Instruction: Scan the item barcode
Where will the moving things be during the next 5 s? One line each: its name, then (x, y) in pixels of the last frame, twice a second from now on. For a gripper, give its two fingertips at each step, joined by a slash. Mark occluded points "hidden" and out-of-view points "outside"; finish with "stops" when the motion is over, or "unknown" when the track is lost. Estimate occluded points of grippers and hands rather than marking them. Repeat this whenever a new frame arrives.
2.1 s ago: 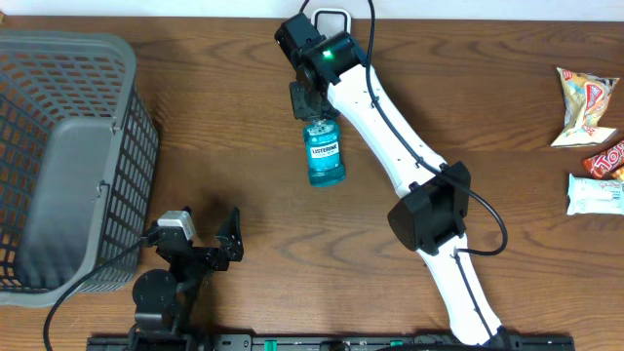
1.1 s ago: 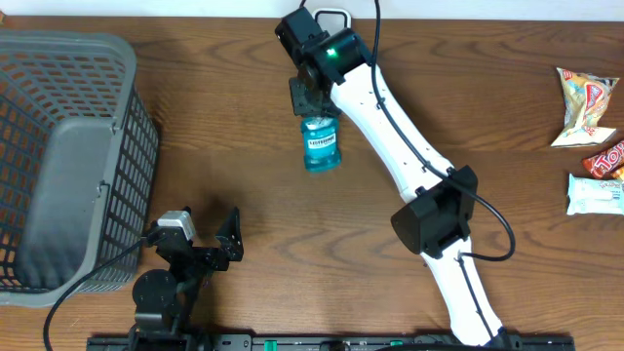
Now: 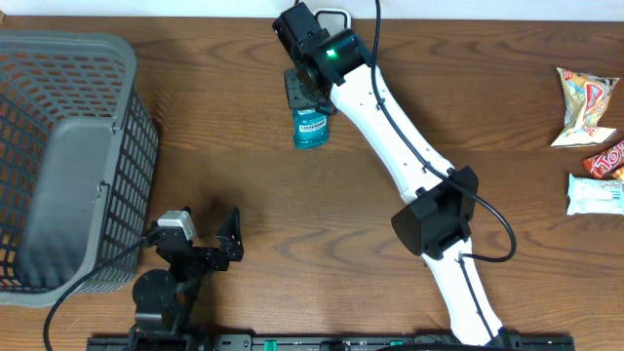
blue Listerine mouthwash bottle: (311, 121) (311, 121) (311, 121) (311, 121) (311, 121) (311, 122) (314, 129) (317, 134) stops
right gripper: (300, 107)/(323, 104) (299, 105)/(338, 108) (297, 102)/(353, 112) (297, 112)/(334, 137) (292, 121)/(321, 142) (296, 129)/(323, 119) (301, 137)/(320, 121) (301, 144)/(318, 131) (302, 143)/(319, 130) (301, 141)/(321, 127) (297, 143)/(324, 128)

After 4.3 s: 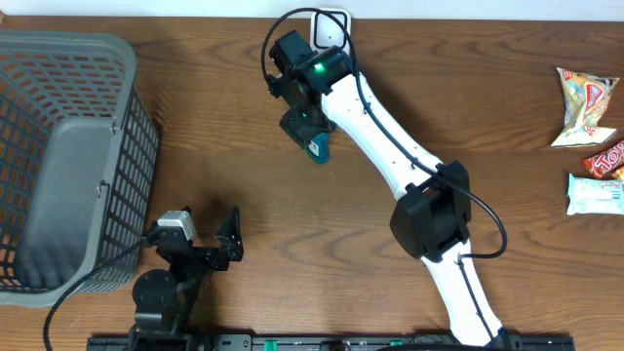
blue Listerine mouthwash bottle: (315, 135) (315, 135) (315, 135) (315, 135) (315, 135) (315, 135) (315, 135) (315, 135) (319, 152) (327, 155) (327, 149)
right gripper: (304, 142)/(321, 130) (296, 139)/(323, 123) (302, 153)/(327, 142) (310, 170)/(332, 166) (318, 187)/(337, 190) (307, 164)/(328, 166) (305, 153)/(323, 153) (308, 152)/(323, 146) (307, 139)/(326, 130) (321, 138)/(333, 127) (322, 123)/(335, 113)

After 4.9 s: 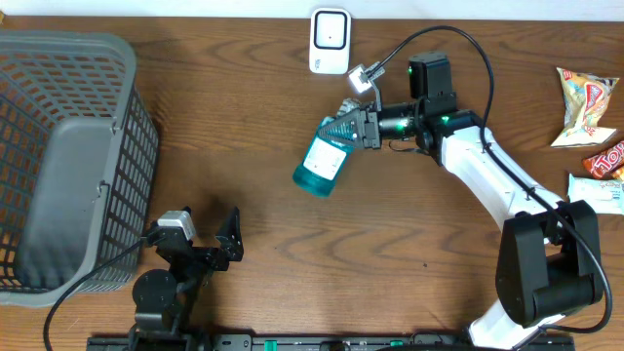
blue Listerine mouthwash bottle: (327, 149) hidden hidden (365, 21) (397, 36) (437, 54) (477, 72) (509, 91) (539, 111) (558, 123) (558, 123)
right gripper: (320, 133)/(332, 122) (330, 86)/(343, 77) (337, 43)/(351, 38) (337, 14)/(349, 25) (371, 22)/(384, 29) (413, 39)/(427, 38) (456, 56)/(470, 47) (479, 48)/(501, 50) (498, 34)/(528, 52) (510, 25)/(544, 53) outside

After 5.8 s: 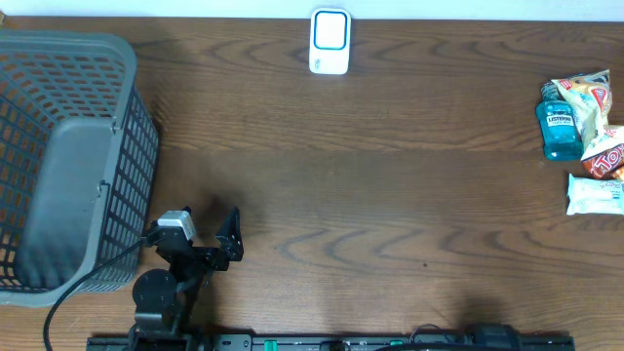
left gripper: (186, 207)/(236, 207) (186, 207)/(236, 207) (186, 207)/(236, 207) (186, 207)/(236, 207) (186, 207)/(236, 207) (186, 207)/(236, 207) (185, 205)/(235, 205) (180, 201)/(231, 202) (172, 197)/(226, 199) stops
right gripper: outside outside outside (475, 187)/(539, 191) (462, 194)/(524, 198) stops

